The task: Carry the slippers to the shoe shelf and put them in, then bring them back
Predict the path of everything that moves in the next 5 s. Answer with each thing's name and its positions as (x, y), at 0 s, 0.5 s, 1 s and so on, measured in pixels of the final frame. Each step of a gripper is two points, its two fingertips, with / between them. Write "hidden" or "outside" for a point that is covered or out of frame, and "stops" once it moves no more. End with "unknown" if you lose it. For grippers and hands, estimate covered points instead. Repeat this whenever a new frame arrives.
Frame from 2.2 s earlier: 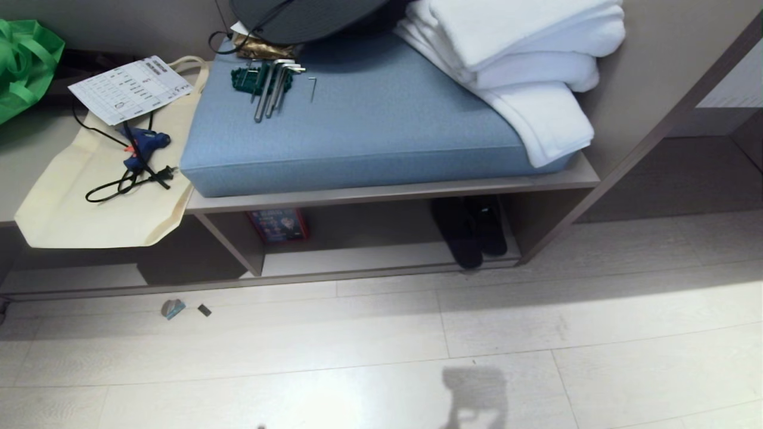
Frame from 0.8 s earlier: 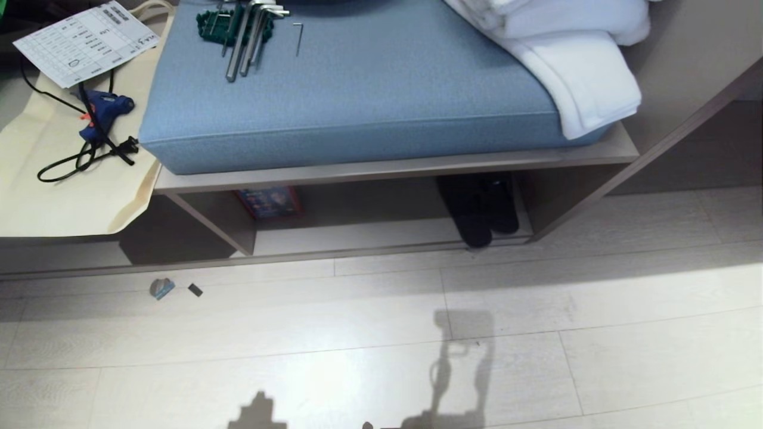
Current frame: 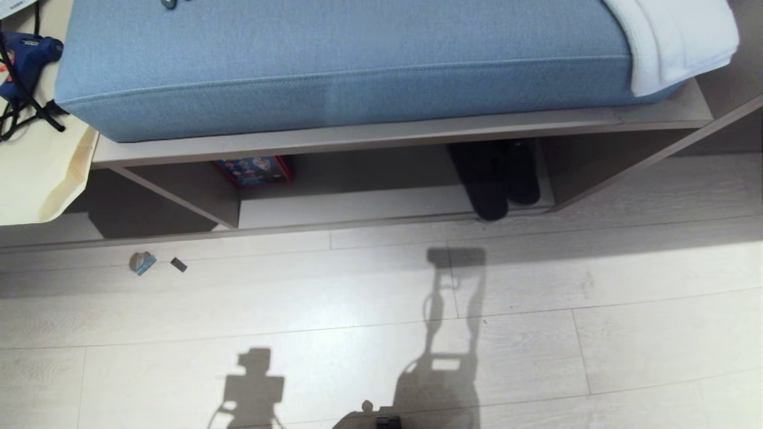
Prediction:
dark blue-grey slipper: (479, 168) (492, 146) (505, 121) (528, 97) (553, 73) (576, 50) stops
dark blue-grey slipper: (516, 158) (533, 135) (555, 109) (586, 84) (619, 58) (650, 33) stops
robot's right gripper: outside outside outside outside outside outside outside (727, 125)/(762, 115) (660, 69)/(726, 51) (629, 24)/(703, 6) (611, 3)/outside

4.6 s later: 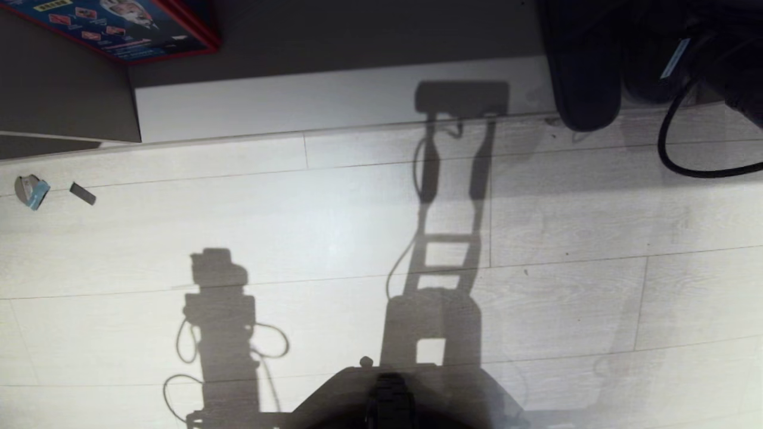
dark blue-grey slipper: (578, 50) (578, 50) (584, 49) (593, 46) (609, 46) (639, 91) (697, 148) (733, 179) hidden (731, 387) (711, 403)
dark blue-grey slipper: (651, 33) (651, 33) (653, 32) (657, 31) (671, 33) (709, 67) (740, 92) (755, 101) hidden hidden (755, 380)
robot's right gripper: (625, 18)/(699, 0) outside outside outside outside (650, 30)/(652, 29) (721, 115)/(724, 115) outside outside outside outside

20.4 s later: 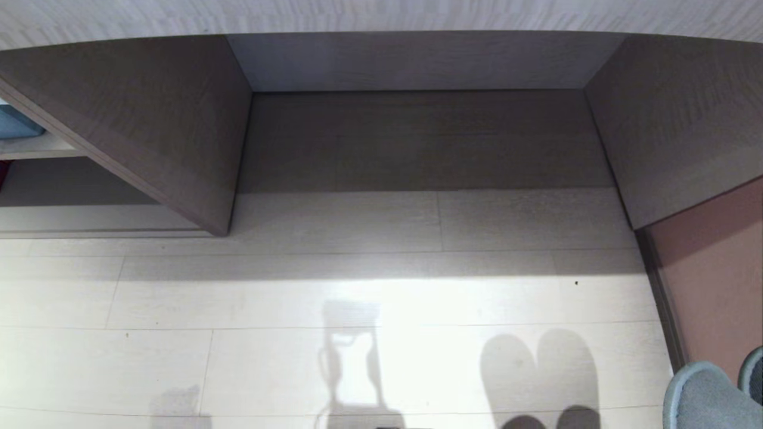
dark blue-grey slipper: (711, 404) (711, 404) (711, 404) (711, 404) (710, 403) (709, 403) (722, 393) (727, 334) (682, 207) (629, 137) (605, 144)
dark blue-grey slipper: (756, 381) (755, 381) (755, 381) (755, 381) (755, 381) (755, 381) hidden hidden (732, 167) (703, 118) (673, 128)
robot's right gripper: outside outside outside outside outside outside outside outside (696, 167)/(699, 166) (653, 86)/(655, 86) (616, 113)/(618, 113)

